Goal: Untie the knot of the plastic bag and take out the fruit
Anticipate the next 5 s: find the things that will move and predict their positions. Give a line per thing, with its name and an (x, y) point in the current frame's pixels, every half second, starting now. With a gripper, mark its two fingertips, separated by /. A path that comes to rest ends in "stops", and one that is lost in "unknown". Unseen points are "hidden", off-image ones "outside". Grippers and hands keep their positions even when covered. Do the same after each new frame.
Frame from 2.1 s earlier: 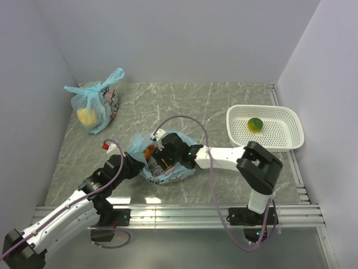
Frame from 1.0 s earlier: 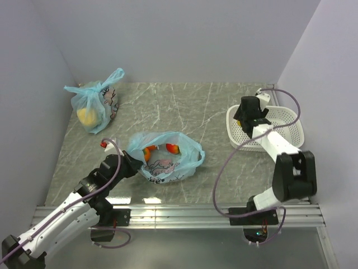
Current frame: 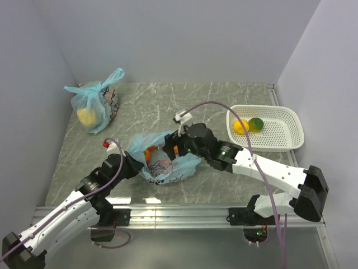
open blue plastic bag: (164, 157) (162, 159) (174, 159) (184, 150) (184, 159) (176, 165) (176, 164) (176, 162) (177, 161) stops
orange: (144, 155) (144, 156) (149, 155) (159, 150) (164, 167) (161, 170) (161, 169) (161, 165) (175, 150) (226, 126) (257, 125)
orange: (151, 146) (152, 147) (163, 140) (166, 141) (173, 152) hidden hidden hidden (174, 161) (169, 152) (167, 149)
red tomato: (173, 148) hidden hidden (183, 154) (188, 158) hidden (188, 155) (187, 154) hidden (187, 155) (187, 155)
robot's left gripper: (142, 164)/(142, 164) (143, 166)/(143, 166) (150, 174)/(150, 174) (156, 150)/(156, 150) (161, 169)/(161, 169) (150, 178)/(150, 178) (151, 177)/(151, 177) (150, 175)/(150, 175) (150, 170)/(150, 170) stops
robot's right gripper: (163, 147)/(177, 138) (163, 158)/(176, 148) (184, 156)/(198, 149) (172, 150)/(186, 142) (176, 154)/(190, 147) (162, 169)/(173, 159) (152, 168)/(165, 157) (151, 168)/(163, 158) (163, 156)/(176, 146) (221, 109)/(238, 112) (249, 118)/(265, 129)

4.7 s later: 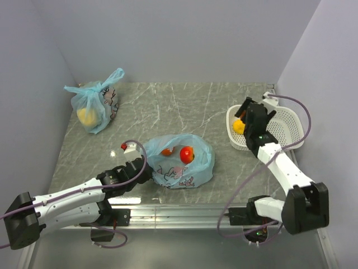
open blue plastic bag: (178, 161) (179, 160) (180, 160) (181, 159) (180, 158) (179, 153) (178, 154) stops
orange: (246, 116) (263, 131) (275, 141) stops
orange: (167, 149) (167, 149) (166, 149) (165, 148) (165, 151) (164, 152) (165, 156) (165, 155) (165, 156) (169, 146) (209, 124)
red tomato: (187, 155) (187, 155) (187, 155) (187, 157) hidden (185, 147) hidden hidden (186, 148) stops
robot's right gripper: (243, 108)/(258, 116) (250, 118)/(265, 129) (185, 133)/(200, 125) (159, 163)/(171, 152) (157, 148)/(173, 142) (157, 142)/(166, 140) (163, 146)/(170, 143) (154, 153)/(169, 145) (156, 158)/(169, 151) (158, 152)/(172, 143) (198, 111)/(215, 108)

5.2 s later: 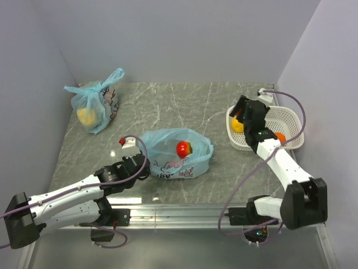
open blue plastic bag: (176, 154) (174, 154) (151, 145) (141, 151) (140, 153) (138, 154) (136, 157) (139, 159) (155, 151) (153, 150) (151, 149)
orange: (241, 114) (253, 137) (256, 137) stops
green apple: hidden hidden (153, 152) (153, 152) hidden hidden (148, 159) (146, 156) (164, 145) hidden hidden
red tomato: (184, 149) (181, 150) (150, 143) hidden hidden hidden hidden hidden hidden (154, 148) (156, 147)
robot's left gripper: (146, 163)/(146, 163) (144, 161)/(144, 161) (138, 127)/(138, 127) (146, 153)/(146, 153) (141, 151)/(141, 151) (142, 148)/(142, 148) (141, 155)/(141, 155) (137, 167)/(137, 167) (141, 164)/(141, 164) (143, 161)/(143, 161) (149, 157)/(149, 157)
robot's right gripper: (235, 107)/(250, 114) (246, 118)/(261, 129) (215, 114)/(232, 117) (171, 145)/(182, 137) (147, 170)/(153, 159) (142, 162)/(150, 152) (139, 161)/(150, 151) (155, 158)/(156, 157) (188, 144)/(189, 144) (159, 152)/(164, 147) (155, 147)/(165, 142)

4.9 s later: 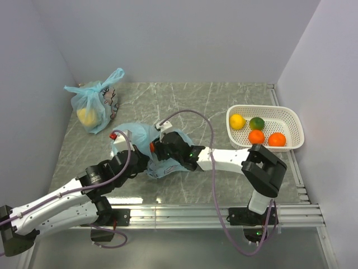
green apple: hidden (161, 143) (161, 143) (162, 146) (164, 144) (194, 141) (227, 138) (242, 136) stops
robot's left gripper: (148, 157)/(148, 157) (154, 158)/(154, 158) (154, 163)/(154, 163) (149, 162)/(149, 162) (147, 162)/(147, 162) stops
robot's right gripper: (155, 150)/(162, 146) (152, 136)/(167, 132) (153, 137)/(165, 135) (159, 144)/(171, 141) (160, 144)/(171, 137) (231, 112)/(244, 117) (243, 117)/(258, 128) (177, 136)/(191, 131) (150, 151)/(163, 145) (161, 139)/(177, 137) (156, 142)/(172, 138)

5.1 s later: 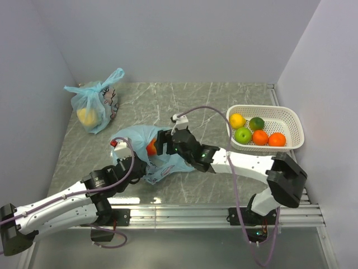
open blue plastic bag: (152, 153) (148, 152) (150, 148) (154, 153) (158, 155) (159, 154) (160, 154) (167, 148) (174, 142) stops
red tomato: (152, 147) (152, 149) hidden (158, 141) (166, 131) hidden (258, 120) (265, 115) (277, 123) (281, 126) (282, 126)
robot's left gripper: (146, 163)/(146, 163) (147, 163)/(147, 163) (150, 163)/(150, 163) (145, 165)/(145, 165) (143, 165)/(143, 165) (145, 165)/(145, 165) (147, 167)/(147, 167) (156, 154)/(156, 154) (155, 143)/(166, 142) (110, 151)/(125, 145) (79, 152)/(94, 143)
robot's right gripper: (155, 143)/(171, 139) (142, 147)/(159, 143) (139, 149)/(152, 146) (147, 150)/(161, 145) (159, 137)/(172, 128) (236, 108)/(250, 114) (255, 110)/(269, 122) (261, 102)/(275, 114) (251, 119)/(265, 125) (253, 132)/(271, 134) (260, 138)/(281, 140)

